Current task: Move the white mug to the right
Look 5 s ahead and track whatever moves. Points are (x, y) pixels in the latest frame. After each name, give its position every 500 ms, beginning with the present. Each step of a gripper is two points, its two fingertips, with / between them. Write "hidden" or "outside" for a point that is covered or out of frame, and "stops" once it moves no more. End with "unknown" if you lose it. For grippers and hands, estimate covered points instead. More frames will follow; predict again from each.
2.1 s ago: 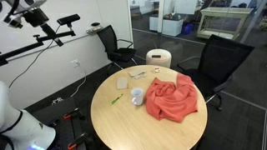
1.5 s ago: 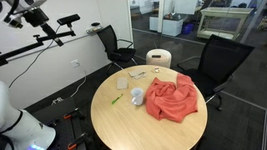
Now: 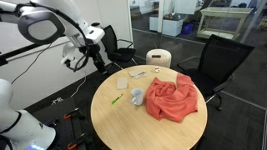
gripper: (108, 75)/(104, 65) (114, 85)/(110, 75) (115, 86)/(110, 75) (122, 91)/(118, 80) (133, 94)/(128, 84) (138, 97)/(132, 88) (141, 98)/(135, 89) (142, 100)/(136, 91) (142, 102)/(136, 94) (143, 103)/(138, 96) (142, 101)/(140, 99)

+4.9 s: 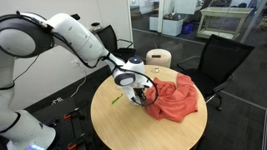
white mug: (137, 97) (137, 97) (133, 98) (132, 102) (136, 107) (142, 112) (146, 119) (149, 123) (150, 124) stops
gripper: (142, 102)/(140, 98) (141, 100)/(140, 99) (136, 100)/(136, 99) (134, 105)/(133, 104) (137, 111)/(137, 110) (141, 117)/(141, 116) (144, 124)/(145, 123) (147, 129)/(147, 127) (148, 129)/(149, 128) (150, 131)/(151, 128) (150, 130)/(153, 118)

